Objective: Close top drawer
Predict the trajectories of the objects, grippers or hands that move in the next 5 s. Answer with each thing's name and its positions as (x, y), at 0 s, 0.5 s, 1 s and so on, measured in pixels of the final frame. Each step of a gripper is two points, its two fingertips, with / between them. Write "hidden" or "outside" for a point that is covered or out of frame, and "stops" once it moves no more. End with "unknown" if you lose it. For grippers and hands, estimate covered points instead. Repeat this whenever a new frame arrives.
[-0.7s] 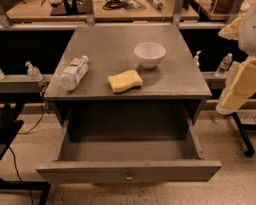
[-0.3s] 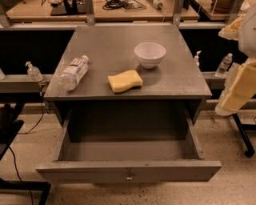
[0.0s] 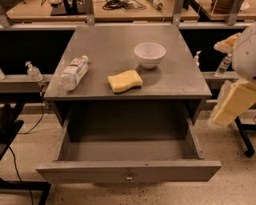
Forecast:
grey top drawer: (129, 144) (129, 144) (129, 144) (129, 144) (129, 144) (129, 144) (129, 144) (129, 144) (129, 141) (129, 138) (128, 133)
robot gripper with yellow fingers: (214, 47)/(212, 125) (200, 72)/(193, 149) (186, 94)/(185, 165) (179, 111)/(184, 178) (180, 123)/(185, 192) (176, 127)/(182, 193) (167, 134)/(172, 191) (159, 142)/(162, 181) (158, 142)/(159, 169) (156, 136)/(158, 160) (153, 125)/(154, 148)

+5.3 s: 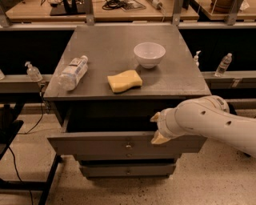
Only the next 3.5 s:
grey top drawer: (128, 131) (128, 128) (128, 126) (128, 125) stops
robot gripper with yellow fingers: (150, 120)/(152, 143) (147, 115)/(148, 135) (144, 112)/(145, 130) (143, 111)/(142, 129) (142, 110)/(141, 127) (142, 109)/(139, 126) (142, 109)/(139, 128) (142, 108)/(138, 130)

